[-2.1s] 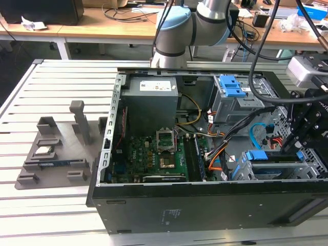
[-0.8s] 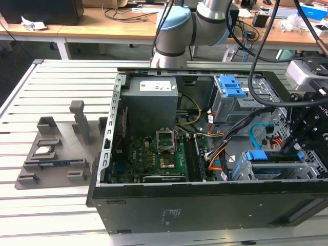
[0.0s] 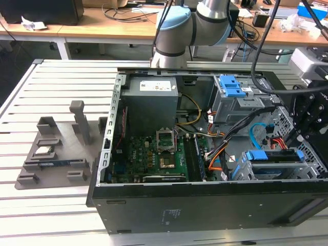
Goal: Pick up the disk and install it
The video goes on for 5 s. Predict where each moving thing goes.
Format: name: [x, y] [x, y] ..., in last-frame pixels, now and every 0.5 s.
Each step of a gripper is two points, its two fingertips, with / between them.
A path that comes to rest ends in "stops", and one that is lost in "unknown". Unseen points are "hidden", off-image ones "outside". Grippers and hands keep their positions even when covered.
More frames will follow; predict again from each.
black two-finger gripper: [284, 142]/[288, 147] [288, 137]/[292, 141] [292, 131]/[296, 135] [296, 125]/[300, 129] [298, 121]/[303, 126] [298, 120]/[303, 126] [298, 119]/[303, 126] [298, 119]/[303, 127] [296, 118]/[302, 128] [294, 117]/[301, 129] [291, 116]/[300, 130]

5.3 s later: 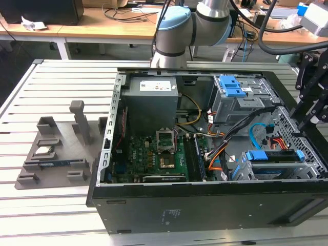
black two-finger gripper: [290, 115]/[299, 131] [287, 117]/[296, 131] [283, 117]/[293, 132] [280, 118]/[289, 133] [278, 120]/[287, 135] [276, 121]/[285, 136] [272, 122]/[280, 137] [269, 119]/[276, 134] [267, 116]/[274, 130] [265, 118]/[271, 132] [263, 121]/[268, 133]

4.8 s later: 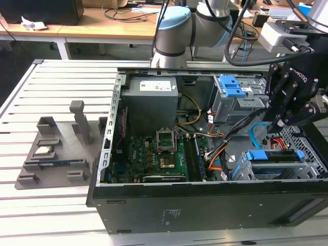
blue SATA cable: [258, 132] [258, 133] [258, 133] [259, 134] [261, 136] [262, 137] stops
black two-finger gripper: [263, 120]/[269, 133] [262, 123]/[267, 133] [262, 127]/[267, 135] [264, 132]/[269, 140] [265, 137]/[270, 144] [267, 141]/[271, 149] [268, 145]/[273, 152] [269, 146]/[273, 153] stops

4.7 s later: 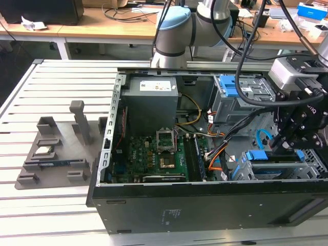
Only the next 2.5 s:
black two-finger gripper: [270, 148]/[274, 155] [269, 148]/[273, 156] [271, 144]/[275, 151] [275, 136]/[279, 142] [279, 129]/[284, 136] [283, 124]/[288, 130]

